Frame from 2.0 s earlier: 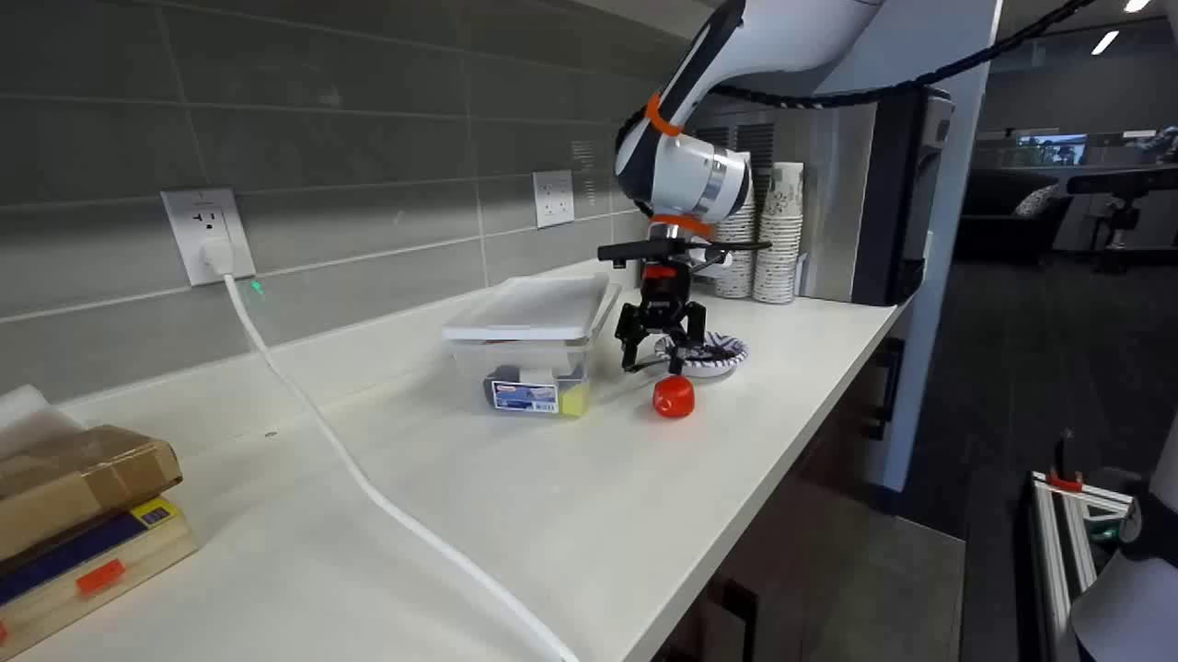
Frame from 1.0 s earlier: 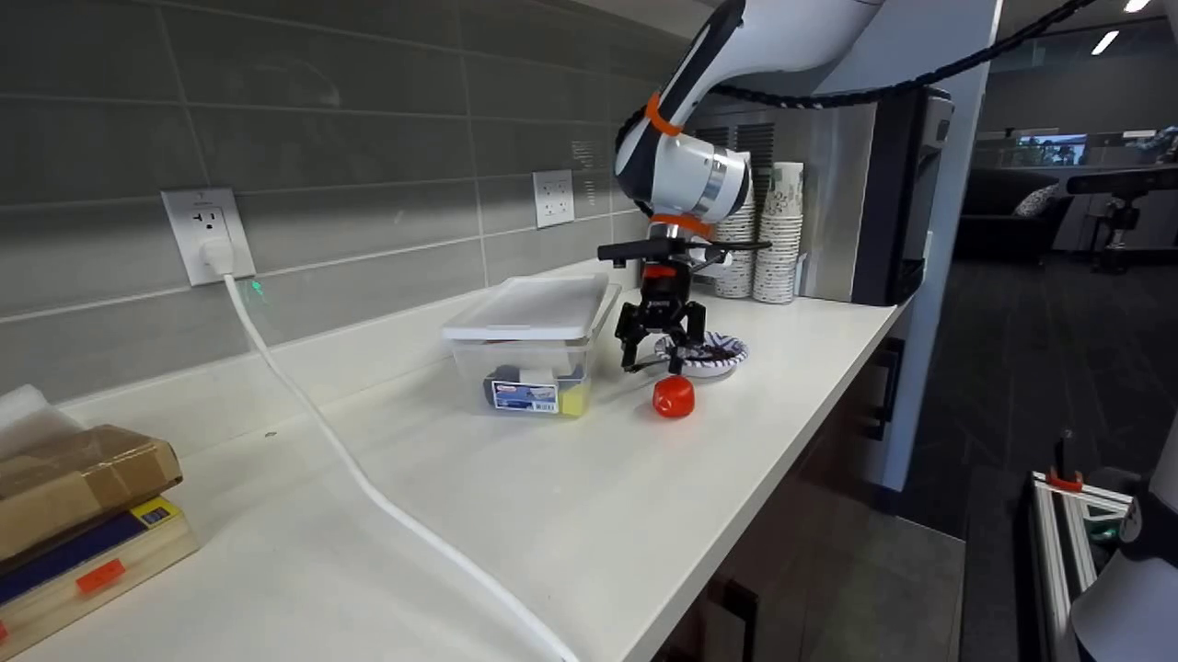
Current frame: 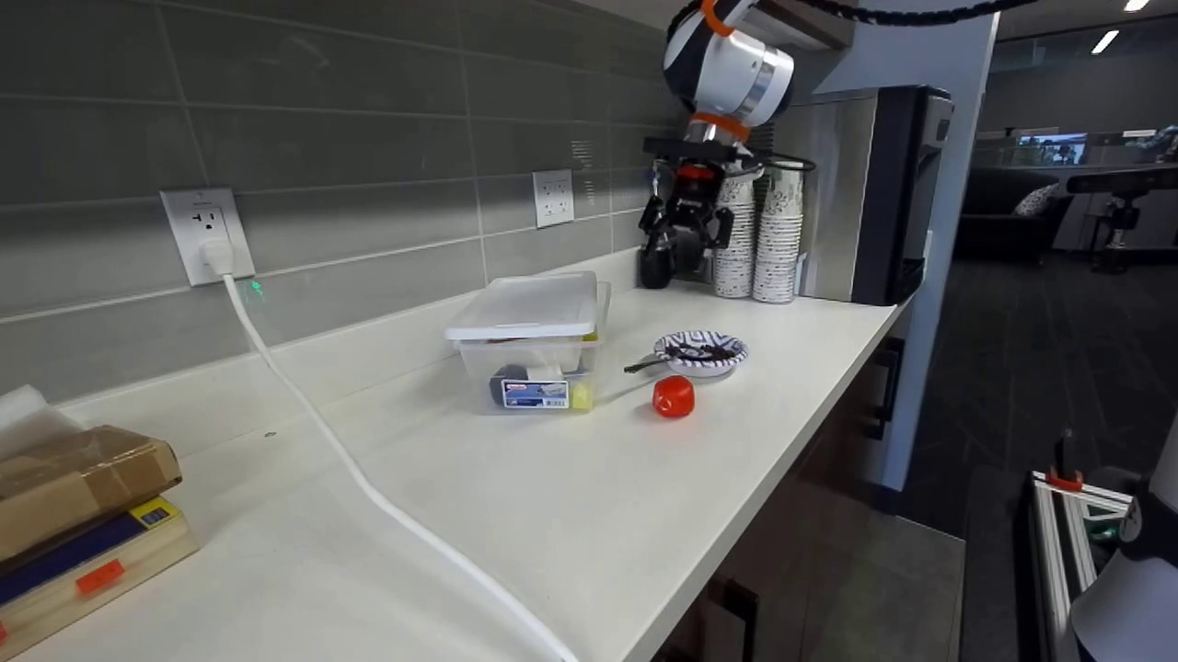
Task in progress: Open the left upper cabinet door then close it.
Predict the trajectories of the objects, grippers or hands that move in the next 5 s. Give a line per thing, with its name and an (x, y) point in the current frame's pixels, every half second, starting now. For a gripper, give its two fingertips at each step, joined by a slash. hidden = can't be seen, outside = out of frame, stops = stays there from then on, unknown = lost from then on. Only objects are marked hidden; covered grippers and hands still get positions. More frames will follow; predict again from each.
gripper: (698, 272)/(652, 261) (770, 214)/(721, 203) (795, 141)/(749, 123) (788, 65)/(746, 42) (791, 22)/outside (806, 8)/outside outside outside outside outside outside

